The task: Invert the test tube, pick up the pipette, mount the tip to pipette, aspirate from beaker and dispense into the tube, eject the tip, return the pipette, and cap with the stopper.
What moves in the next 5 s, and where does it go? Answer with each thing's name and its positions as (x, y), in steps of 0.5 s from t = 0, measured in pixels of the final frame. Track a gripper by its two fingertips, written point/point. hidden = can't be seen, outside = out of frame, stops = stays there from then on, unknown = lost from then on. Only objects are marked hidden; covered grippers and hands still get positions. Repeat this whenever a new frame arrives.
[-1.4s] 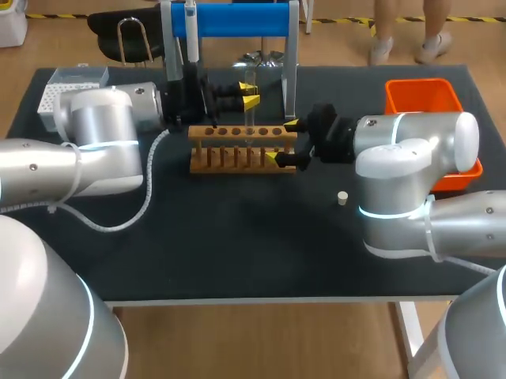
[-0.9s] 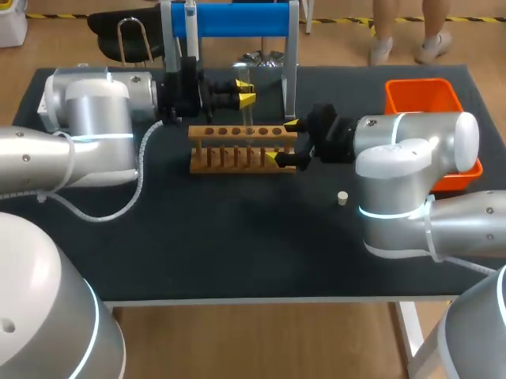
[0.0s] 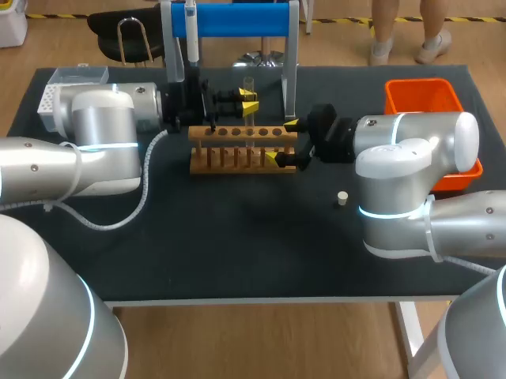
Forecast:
robot's left gripper: (257, 97)/(258, 103) (258, 100)/(259, 106) (258, 105)/(259, 110) (257, 103)/(261, 117) (239, 89)/(246, 115) (209, 85)/(219, 113) (188, 78)/(202, 105) (88, 81)/(114, 101) (38, 101)/(71, 112) (47, 96)/(81, 101) (51, 94)/(87, 98)

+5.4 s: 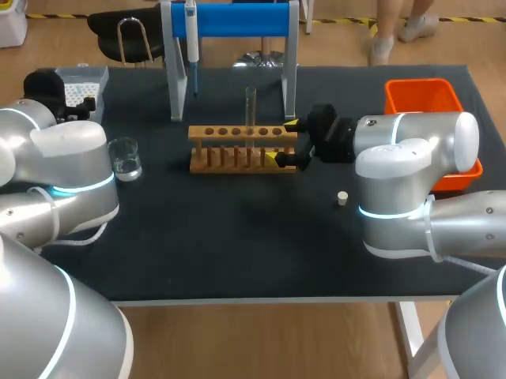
robot's left gripper: (52, 94)/(88, 98) (55, 91)/(91, 94) (54, 84)/(89, 89) (61, 84)/(92, 88) (66, 85)/(88, 88) (66, 82)/(83, 84) (68, 82)/(83, 84) (69, 82)/(84, 85) stops

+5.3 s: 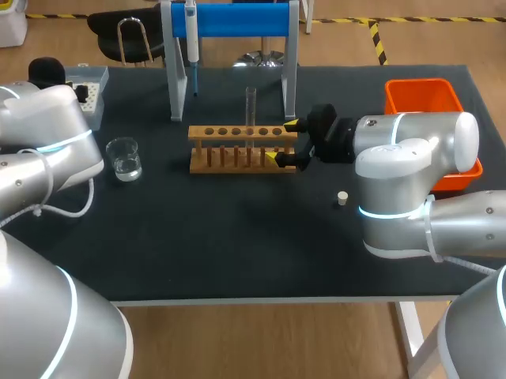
translucent blue pipette tip: hidden hidden hidden hidden hidden hidden hidden hidden hidden (131, 90) (159, 104)
robot's left gripper: (72, 84)/(85, 87) (73, 84)/(84, 86) (75, 85)/(81, 86) (78, 85)/(80, 85) (77, 80)/(79, 80) (75, 72)/(77, 72) (77, 63)/(80, 64) (86, 57)/(89, 58) (83, 58)/(86, 59) (130, 74)/(132, 76) (155, 91)/(156, 94)

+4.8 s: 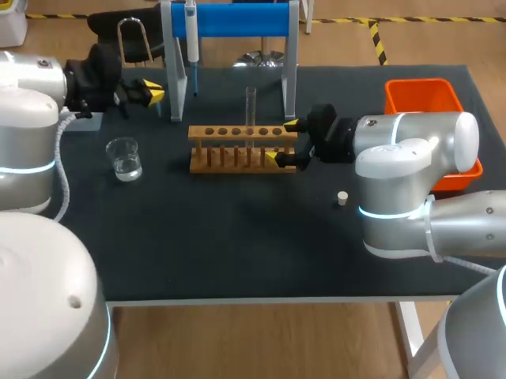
translucent blue pipette tip: (158, 103) (161, 104) (182, 112) (214, 124) (225, 129) (237, 135) stops
robot's left gripper: (160, 90)/(161, 92) (150, 90)/(152, 92) (183, 98)/(184, 100) (233, 116)/(233, 118) (249, 124)/(249, 127) stops
robot's right gripper: (265, 155)/(281, 130) (266, 155)/(281, 130) (265, 155)/(281, 130) (265, 155)/(281, 130) (265, 155)/(281, 130) (269, 155)/(281, 127) (284, 159)/(289, 128) (294, 165)/(292, 132) (279, 166)/(276, 132) (263, 162)/(261, 133) (248, 159)/(245, 134)

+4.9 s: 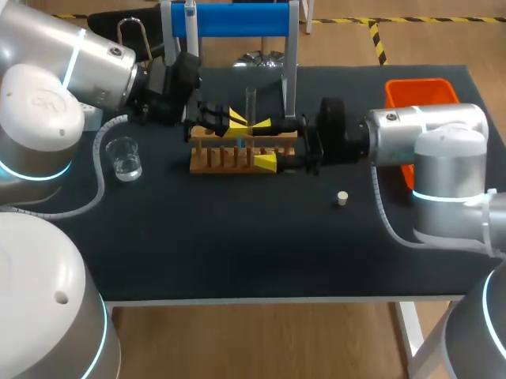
translucent blue pipette tip: (239, 136) (239, 136) (239, 136) (239, 136) (239, 136) (277, 141) (315, 146) (345, 150) (363, 151) (378, 152) (378, 152)
robot's left gripper: (246, 126)/(246, 129) (246, 126)/(246, 129) (246, 127)/(246, 129) (246, 127)/(246, 129) (247, 127)/(247, 129) (246, 121)/(247, 135) (246, 112)/(247, 145) (246, 112)/(247, 145) (246, 112)/(247, 145) (246, 112)/(247, 145) (202, 77)/(212, 110)
robot's right gripper: (252, 159)/(249, 134) (237, 156)/(234, 132) (229, 153)/(227, 135) (226, 151)/(224, 137) (225, 144)/(225, 142) (228, 145)/(228, 143) (279, 148)/(278, 146) (342, 154)/(341, 152) (361, 157)/(360, 155) stops

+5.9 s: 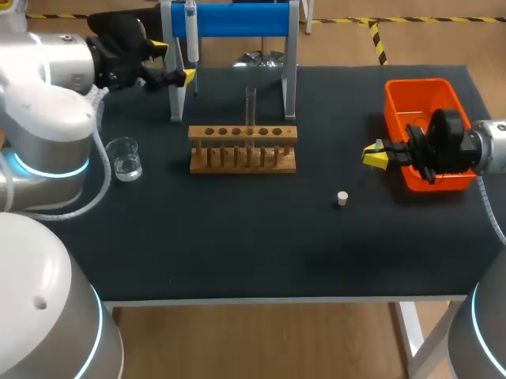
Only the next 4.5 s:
robot's left gripper: (169, 49)/(193, 71) (161, 41)/(194, 57) (162, 35)/(198, 46) (167, 26)/(204, 33) (172, 24)/(206, 28) (177, 22)/(201, 25) (179, 20)/(201, 22) (180, 18)/(199, 20) stops

